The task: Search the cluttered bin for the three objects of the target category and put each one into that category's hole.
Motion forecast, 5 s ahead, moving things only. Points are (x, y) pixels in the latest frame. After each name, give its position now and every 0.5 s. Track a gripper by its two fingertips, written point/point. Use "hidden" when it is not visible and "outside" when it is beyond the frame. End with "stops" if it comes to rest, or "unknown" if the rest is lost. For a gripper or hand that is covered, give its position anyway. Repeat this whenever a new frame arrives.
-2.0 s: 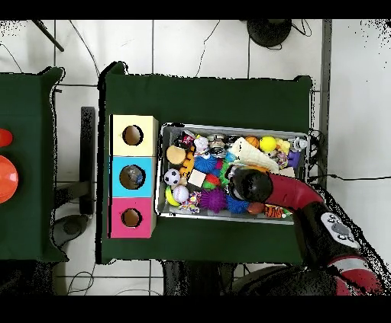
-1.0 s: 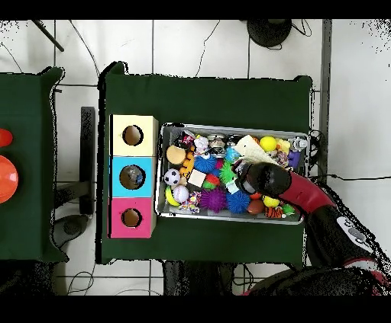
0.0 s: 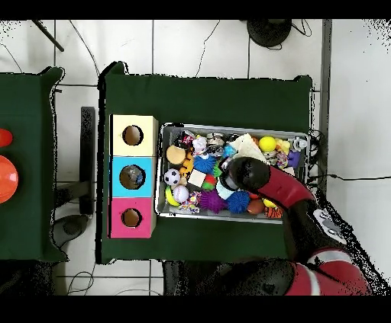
cream cloth: (248, 154) (244, 156) (246, 159) (246, 164) (247, 171) (250, 171) stops
light blue cloth: (226, 188) (215, 187) (212, 186) (209, 183) (205, 176) (206, 177) stops
green spiky ball: (222, 169) hidden hidden hidden (222, 174) (227, 177) stops
robot gripper: (227, 168)/(224, 182) (211, 171)/(209, 184) (210, 172)/(208, 185) (202, 173)/(199, 187) (176, 177)/(173, 191) (163, 183)/(161, 196) (167, 187)/(165, 201) (185, 193)/(182, 207) (214, 188)/(211, 202) (236, 184)/(233, 198) (261, 185)/(258, 198)

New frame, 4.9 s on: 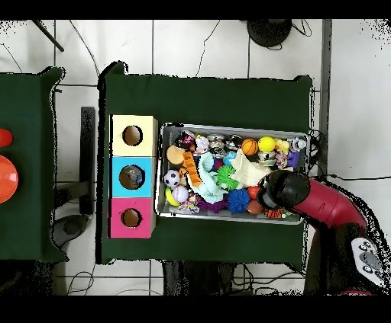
cream cloth: (250, 171) (250, 171) (250, 171) (250, 171) (250, 171) (250, 171) (248, 171) (247, 171) (247, 171) (246, 170) (240, 168)
wooden cube: (287, 175) (286, 175) (285, 172) (284, 171) (284, 171) (283, 170) (279, 167) stops
robot gripper: (260, 185)/(257, 199) (274, 183)/(271, 197) (277, 182)/(274, 195) (281, 176)/(278, 190) (284, 177)/(281, 190) (282, 176)/(279, 190) (275, 175)/(272, 188) (271, 174)/(268, 188) (271, 174)/(268, 188) (265, 175)/(262, 188) (243, 174)/(239, 188)

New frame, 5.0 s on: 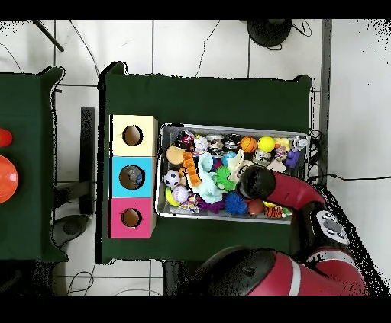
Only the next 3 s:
green spiky ball: (225, 178) (223, 178) (223, 178) (220, 175) (218, 172) stops
robot gripper: (243, 174)/(239, 188) (240, 179)/(237, 192) (238, 182)/(235, 195) (231, 179)/(228, 192) (224, 178)/(221, 191) stops

